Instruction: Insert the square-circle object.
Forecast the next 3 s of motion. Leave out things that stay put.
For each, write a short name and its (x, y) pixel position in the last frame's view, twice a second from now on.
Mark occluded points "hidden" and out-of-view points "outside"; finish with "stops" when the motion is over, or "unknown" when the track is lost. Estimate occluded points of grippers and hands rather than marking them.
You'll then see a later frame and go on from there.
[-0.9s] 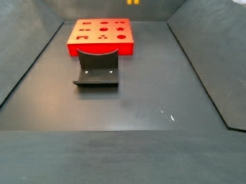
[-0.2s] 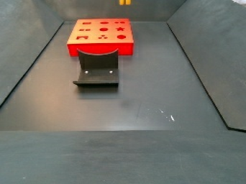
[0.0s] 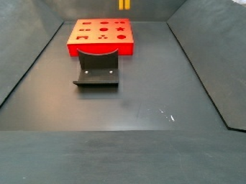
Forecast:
yellow two-pronged square-circle peg: (124, 4) (120, 8) (116, 9) (119, 9) (120, 9) (121, 10) (121, 13)

